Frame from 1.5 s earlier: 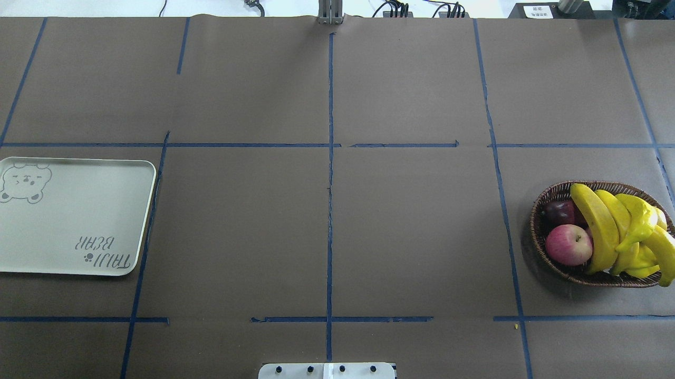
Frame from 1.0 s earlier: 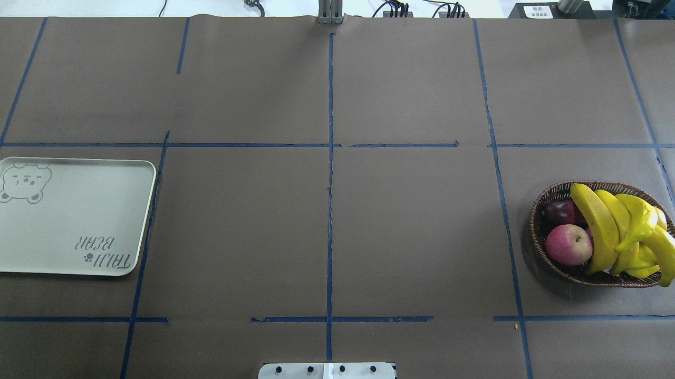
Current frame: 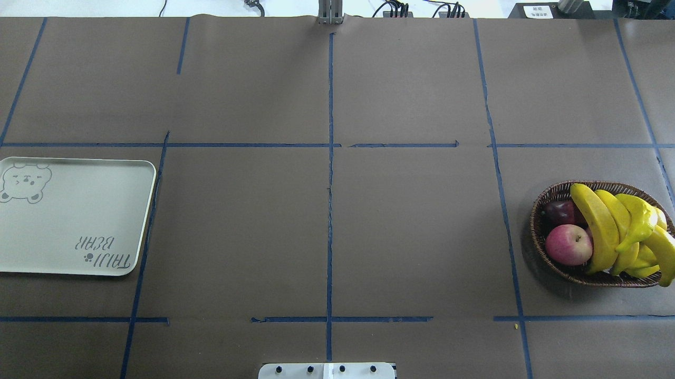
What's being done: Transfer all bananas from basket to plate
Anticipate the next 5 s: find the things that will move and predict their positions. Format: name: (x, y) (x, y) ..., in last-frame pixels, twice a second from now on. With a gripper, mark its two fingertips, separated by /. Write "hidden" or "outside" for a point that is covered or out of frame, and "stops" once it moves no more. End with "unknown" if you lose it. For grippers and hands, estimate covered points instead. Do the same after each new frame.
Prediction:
small yellow banana: (638, 219) (638, 219) (638, 219) (638, 219) (638, 219) (638, 219) (638, 216) (638, 209) (641, 188) (607, 169) (545, 155)
robot's right gripper: outside outside (651, 206)/outside (641, 221)/outside (630, 225)/(674, 238) (621, 223)/(659, 235) (619, 226)/(645, 233) (623, 224)/(642, 229) (639, 203)/(656, 205) (616, 176)/(632, 176) (540, 170)/(554, 168)

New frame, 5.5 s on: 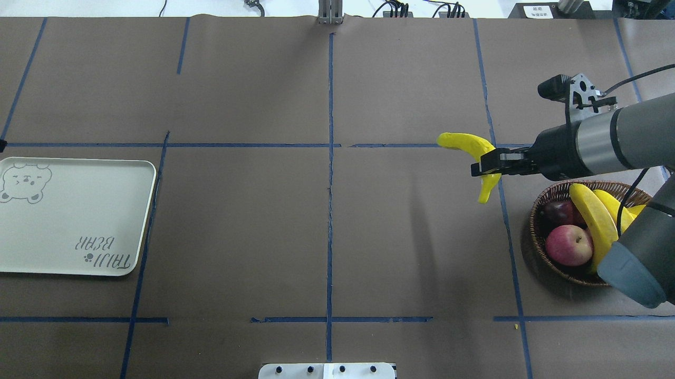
small yellow banana: (478, 158) (419, 165) (373, 176) (337, 184) (318, 186) (316, 189) (315, 191) (312, 198) (298, 199) (237, 193) (147, 200)
robot's left gripper: outside/(3, 147) (58, 152)/(92, 149) (169, 167)/(202, 145) (245, 175)/(276, 141) (277, 176)/(305, 138) (289, 188)/(316, 150) (297, 190)/(320, 159) (305, 185)/(318, 168) (298, 182)/(307, 169) (234, 173)/(243, 161) (145, 189)/(155, 179)
robot's right gripper: (470, 171)/(484, 172) (411, 177)/(426, 179) (356, 193)/(370, 195) (321, 204)/(335, 206) (306, 206)/(321, 208) (304, 207)/(319, 208) (303, 208)/(318, 209) (300, 207)/(317, 209) (301, 204)/(338, 210) (361, 176)/(398, 185) (451, 177)/(487, 179)

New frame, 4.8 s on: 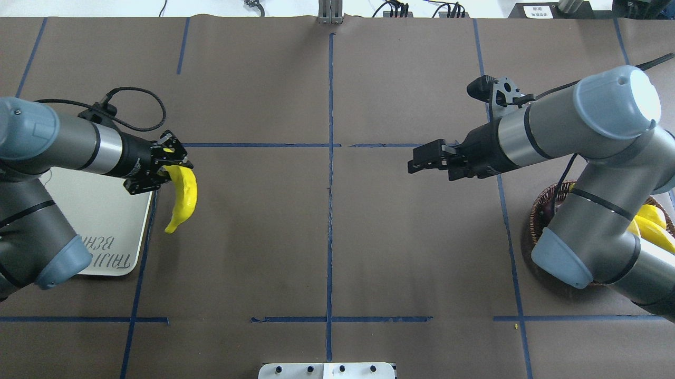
small yellow banana: (184, 195) (104, 206) (47, 192) (3, 177) (3, 184) (6, 195) stops
robot's left gripper: (181, 178)/(191, 167) (107, 188)/(119, 179) (28, 180)/(42, 175) outside/(11, 183) outside/(9, 185) outside/(21, 175) outside/(35, 159) (1, 166)/(41, 157) stops
robot's right gripper: (410, 170)/(447, 176) (491, 183)/(526, 182) (551, 185)/(585, 179) (568, 181)/(603, 174) (567, 180)/(602, 172) (569, 180)/(604, 173) (585, 192)/(623, 186) (607, 224)/(646, 217) (632, 248)/(664, 232) (652, 251)/outside (653, 251)/outside

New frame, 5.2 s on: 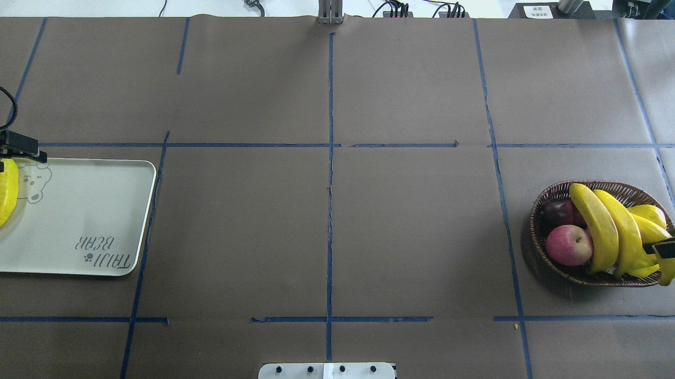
thick yellow banana: (658, 245) (650, 246) (656, 236) (655, 204) (623, 184) (534, 175) (444, 167) (369, 173) (321, 189) (306, 199) (304, 203)
robot's left gripper: (3, 168)/(43, 159) (3, 168)/(43, 160) (3, 168)/(42, 160) (2, 169)/(42, 161) (21, 159)/(58, 153) (104, 148)/(136, 134) (171, 153)/(203, 130) (231, 163)/(260, 128) (272, 176)/(301, 137) (281, 188)/(310, 150) (290, 186)/(309, 161)
robot's right gripper: (643, 249)/(668, 236) (629, 247)/(642, 241) (643, 244)/(657, 238) (664, 222)/outside (615, 188)/(626, 185) (525, 163)/(536, 163) (432, 155)/(444, 158) (353, 172)/(368, 175) (305, 190)/(323, 193) (293, 196)/(311, 199) (291, 198)/(309, 200)

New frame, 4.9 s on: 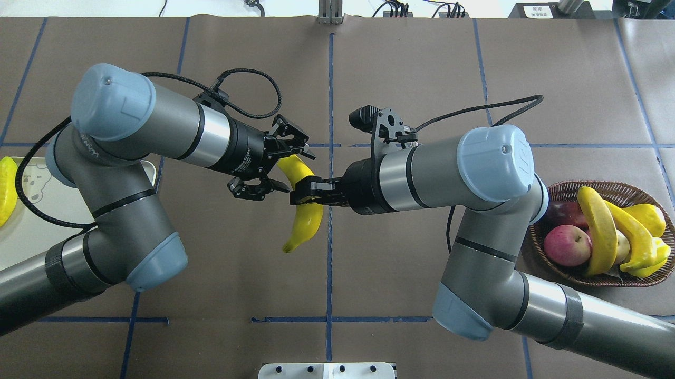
thick yellow banana: (304, 202) (303, 206) (289, 206) (245, 201) (175, 209) (108, 210) (71, 210) (36, 210) (20, 212) stops
robot's left gripper: (287, 188)/(310, 158) (294, 182)/(306, 167) (286, 182)/(297, 167) (237, 177)/(248, 164) (171, 187)/(185, 178) (109, 186)/(124, 179) (64, 167)/(79, 161) (35, 179)/(50, 173) (20, 191)/(34, 186) outside/(22, 167) outside/(31, 148)
robot's right gripper: (291, 198)/(309, 200) (289, 199)/(314, 202) (301, 187)/(341, 193) (369, 157)/(406, 167) (448, 165)/(482, 169) (507, 173)/(541, 168) (519, 175)/(553, 167) (519, 176)/(553, 168) (518, 177)/(553, 169) (521, 175)/(556, 167) (553, 191)/(590, 182)

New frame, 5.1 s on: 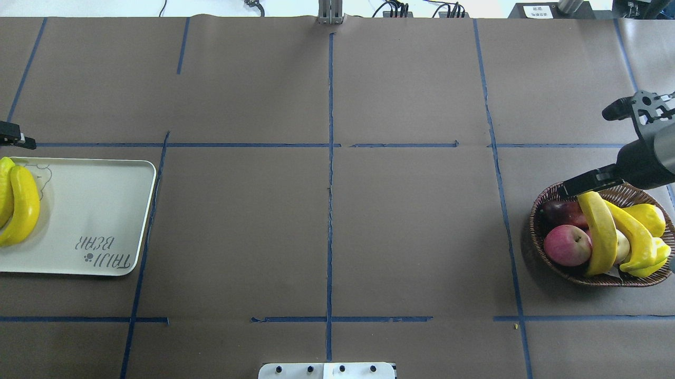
long yellow banana: (635, 233) (635, 233) (635, 233) (635, 233) (636, 234) (637, 236) (642, 219) (647, 201) (640, 184) (564, 174) (488, 164)
robot's left gripper: outside/(33, 146) (6, 156)/(40, 141) (6, 157)/(40, 142) (7, 158)/(41, 143) (7, 158)/(41, 143) (7, 158)/(41, 143) (7, 158)/(41, 144) (11, 161)/(45, 147) (15, 162)/(49, 148) (50, 152)/(81, 138) (114, 157)/(142, 133)
robot's right gripper: (561, 194)/(598, 185) (624, 228)/(664, 215) (635, 236)/(674, 227) (623, 239)/(659, 232) (627, 246)/(661, 240) (628, 249)/(655, 244) (627, 245)/(646, 242) (646, 227)/(666, 223) (649, 197)/(669, 193) (575, 170)/(591, 164) (490, 167)/(505, 162)

